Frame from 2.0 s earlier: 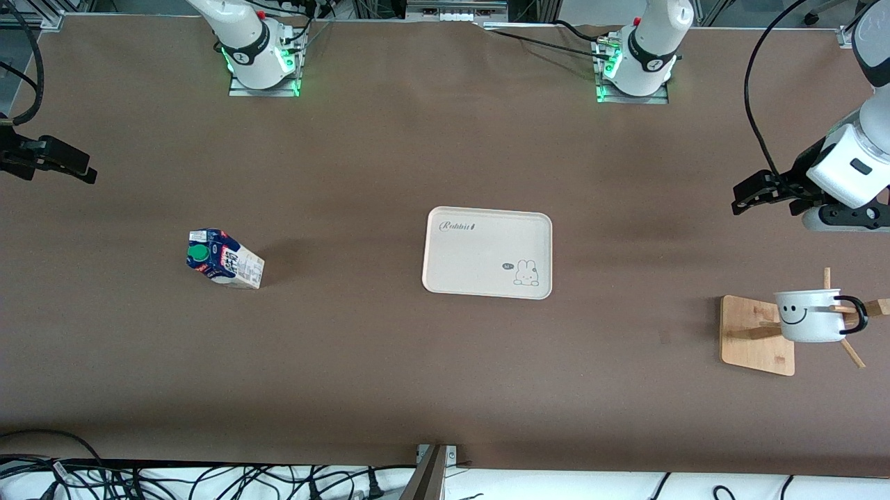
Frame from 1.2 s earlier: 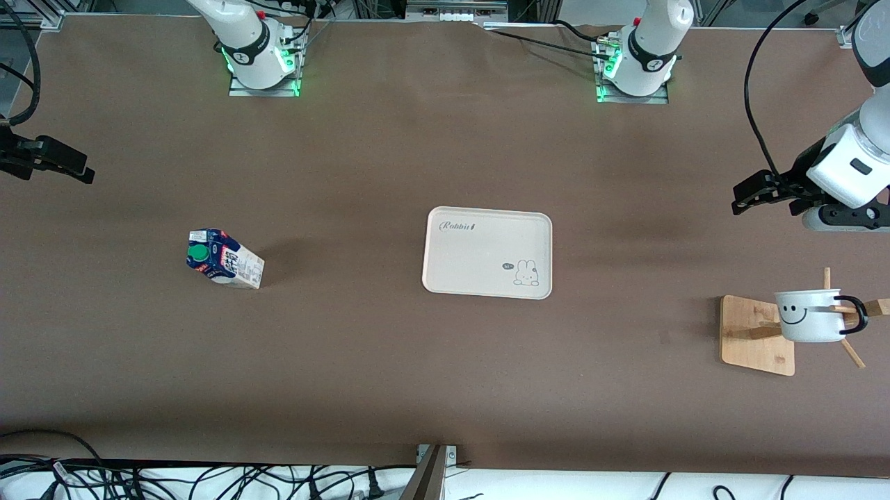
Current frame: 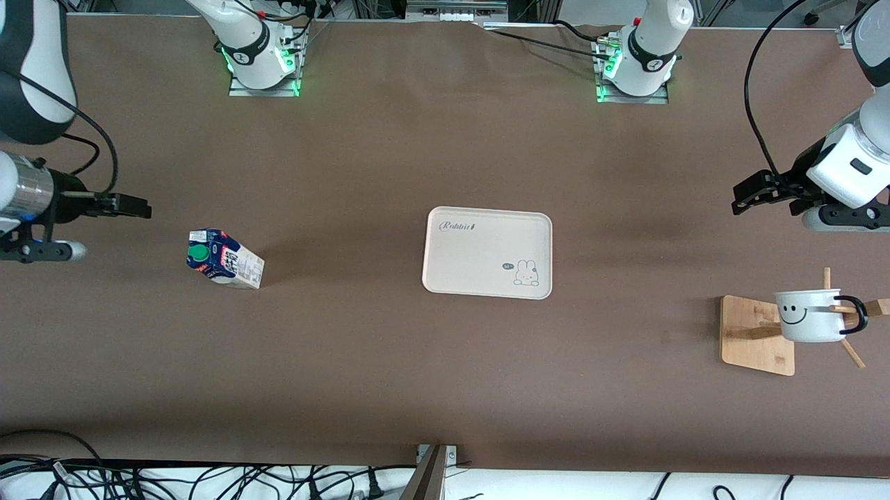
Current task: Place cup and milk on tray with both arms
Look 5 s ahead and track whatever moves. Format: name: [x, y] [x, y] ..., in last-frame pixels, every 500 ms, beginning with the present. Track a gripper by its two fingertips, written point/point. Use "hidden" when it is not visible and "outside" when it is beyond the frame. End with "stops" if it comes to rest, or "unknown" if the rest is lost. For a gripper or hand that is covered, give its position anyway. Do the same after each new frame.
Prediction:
robot's left gripper: [735, 209]/[788, 210] [736, 209]/[788, 210] [735, 210]/[788, 210] [737, 210]/[789, 210] [737, 210]/[789, 210] [737, 210]/[790, 210] [737, 210]/[790, 210] [737, 211]/[790, 211] [745, 218]/[799, 217] [747, 248]/[798, 245] [754, 281]/[805, 279]
robot's right gripper: [97, 210]/[146, 212] [132, 237]/[178, 237] [147, 244]/[190, 244] [161, 249]/[202, 251] [171, 254]/[212, 256] [175, 253]/[215, 255] [178, 250]/[218, 252] [177, 250]/[216, 252] [179, 250]/[218, 252] [185, 246]/[221, 248] [202, 247]/[215, 248]

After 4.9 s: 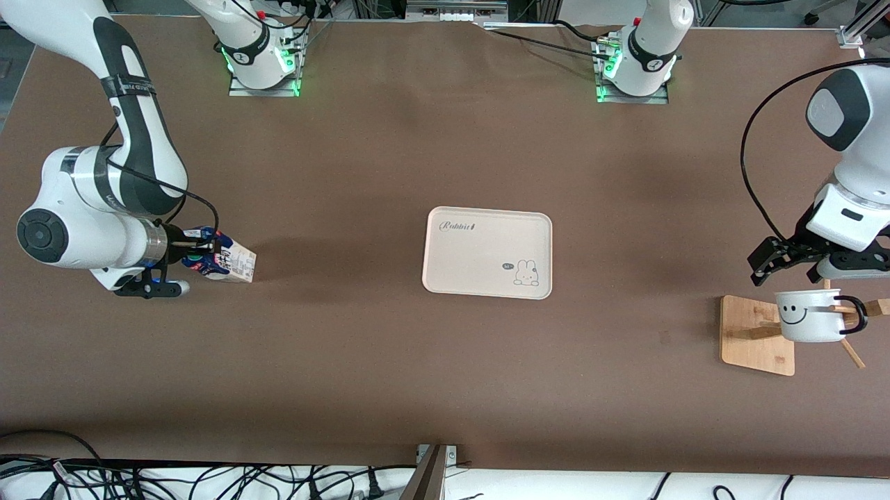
blue and white milk carton: [220, 256] [217, 258] [228, 260] [279, 251] [331, 242] [382, 234] [427, 238] [449, 238] stops
robot's left gripper: [756, 281]/[807, 279] [740, 276]/[790, 274] [742, 282]/[791, 279] [751, 290]/[800, 287] [755, 299]/[804, 296] [765, 302]/[815, 299] [764, 306]/[814, 304] [761, 309]/[811, 307] [757, 310]/[806, 308] [767, 315]/[792, 313] [775, 315]/[784, 314]
robot's right gripper: [201, 247]/[216, 247] [200, 251]/[213, 251] [207, 247]/[221, 246] [251, 241]/[264, 239] [317, 213]/[331, 211] [366, 212]/[380, 209] [414, 220]/[428, 220] [442, 219]/[456, 219] [444, 220]/[457, 219] [447, 225]/[461, 225] [434, 230]/[467, 230]

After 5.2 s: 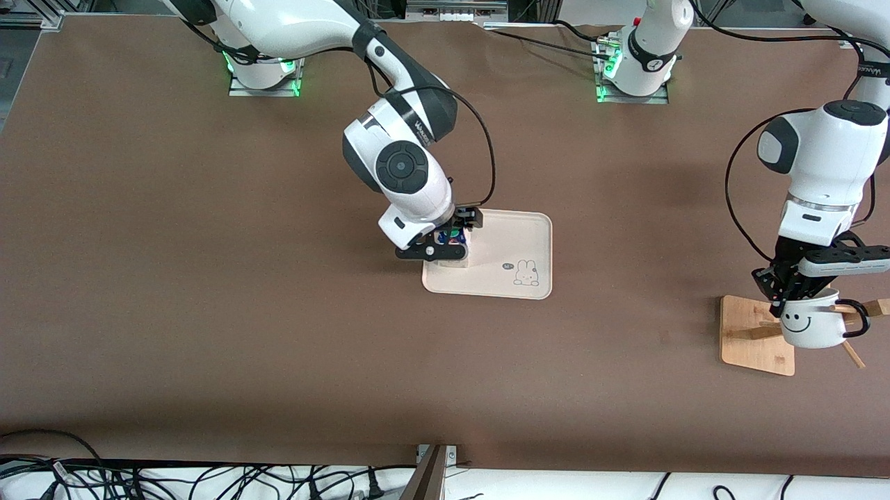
white smiley mug: [816, 321] [815, 322] [814, 323] [790, 326] [717, 315] [638, 295] [579, 275] [545, 255] [535, 243] stops
robot's left gripper: [775, 315]/[783, 314] [778, 315]/[783, 314] [779, 314]/[784, 314] [757, 315]/[761, 315] [689, 304]/[693, 304] [608, 272]/[612, 273] [556, 256]/[559, 257] [520, 234]/[523, 235] [519, 226]/[522, 228] [513, 221]/[516, 222] [508, 220]/[521, 228]
robot's right gripper: [427, 226]/[467, 227] [388, 194]/[435, 195] [281, 207]/[330, 216] [184, 214]/[231, 225] [120, 214]/[170, 221] [70, 191]/[126, 202] [44, 187]/[101, 195] [71, 192]/[130, 194] [57, 196]/[116, 199] [56, 192]/[114, 195] [56, 184]/[114, 188]

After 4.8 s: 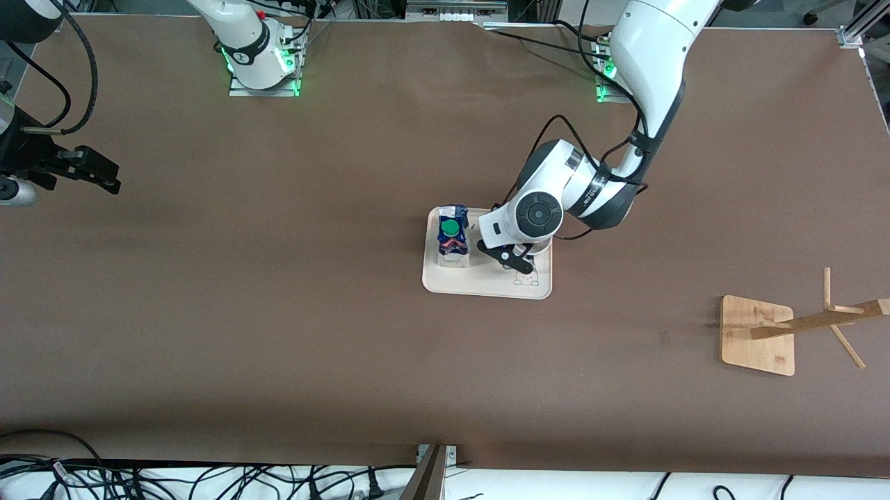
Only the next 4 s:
robot's left gripper: [512, 221]/[518, 224] [499, 217]/[526, 234] [502, 225]/[535, 244] [561, 245]/[602, 261] [666, 229]/[714, 240] [721, 189]/[775, 191] [722, 190]/[774, 190] [731, 193]/[784, 192] [738, 199]/[791, 198]
robot's right gripper: [56, 185]/[114, 189] [57, 184]/[115, 188] [58, 183]/[116, 186] [58, 173]/[116, 177] [44, 165]/[104, 170] [44, 165]/[104, 170] [47, 164]/[106, 169] [51, 160]/[110, 165] [67, 158]/[121, 168]

